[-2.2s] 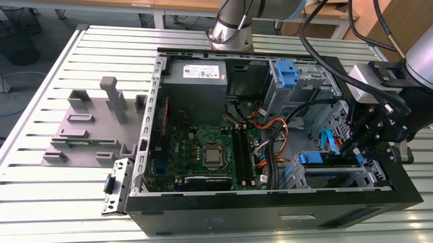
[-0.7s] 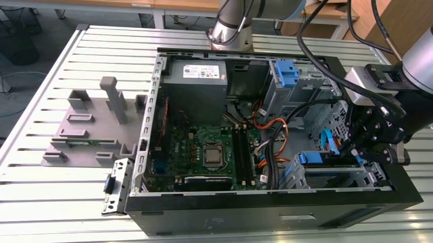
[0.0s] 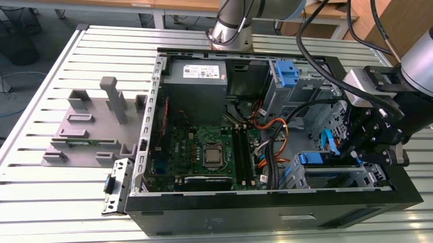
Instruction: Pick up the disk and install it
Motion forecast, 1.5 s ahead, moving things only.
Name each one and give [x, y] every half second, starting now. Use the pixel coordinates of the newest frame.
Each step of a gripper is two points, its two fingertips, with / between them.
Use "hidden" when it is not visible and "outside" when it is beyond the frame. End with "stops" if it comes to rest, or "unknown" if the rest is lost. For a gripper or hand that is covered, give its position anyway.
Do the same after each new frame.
black robot gripper: [340, 157]/[338, 154] [341, 156]/[340, 152] [344, 153]/[343, 150] [349, 150]/[347, 146]

